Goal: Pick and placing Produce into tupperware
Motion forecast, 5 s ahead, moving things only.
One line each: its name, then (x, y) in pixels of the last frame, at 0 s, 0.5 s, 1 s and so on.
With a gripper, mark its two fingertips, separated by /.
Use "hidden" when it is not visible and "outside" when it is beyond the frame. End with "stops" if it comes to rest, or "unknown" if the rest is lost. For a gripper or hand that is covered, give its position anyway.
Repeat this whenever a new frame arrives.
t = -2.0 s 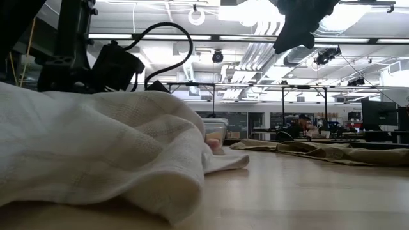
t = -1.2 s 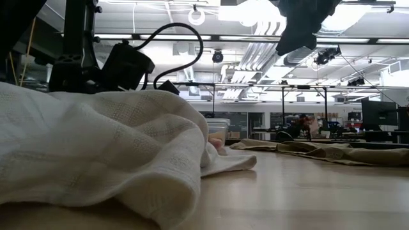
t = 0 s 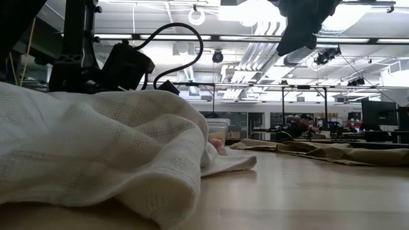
robot's left gripper: (200, 148)/(201, 149) (203, 142)/(205, 142) (210, 118)/(211, 117) (210, 82)/(211, 78) (213, 61)/(216, 57) (195, 67)/(198, 63) (180, 74)/(183, 69) (186, 76)/(189, 72) (191, 100)/(194, 97) (193, 109)/(197, 106) (196, 105)/(202, 98)
robot's right gripper: (278, 52)/(279, 56) (279, 53)/(280, 57) (279, 53)/(280, 57) (279, 53)/(280, 57) (271, 46)/(273, 50) (268, 40)/(270, 45) (260, 31)/(262, 37) (258, 29)/(260, 35) (260, 32)/(262, 37) (261, 32)/(263, 38) (263, 34)/(264, 39)

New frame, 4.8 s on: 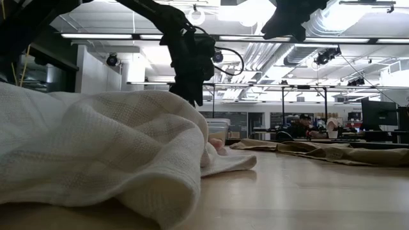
robot's left gripper: (193, 110)/(199, 104) (200, 78)/(203, 72) (207, 2)/(207, 2) outside outside outside outside outside (121, 19)/(121, 19) (119, 37)/(119, 37) (109, 44)/(109, 44)
robot's right gripper: (261, 33)/(263, 39) (267, 27)/(267, 32) outside outside outside outside outside outside outside outside outside

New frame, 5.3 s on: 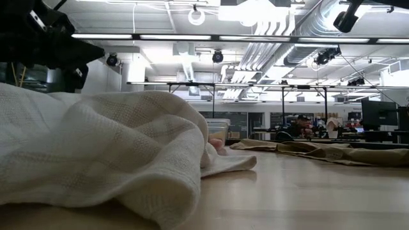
robot's right gripper: outside outside outside outside outside outside outside outside (316, 36)/(316, 36) (313, 65)/(313, 65) (313, 65)/(313, 65)

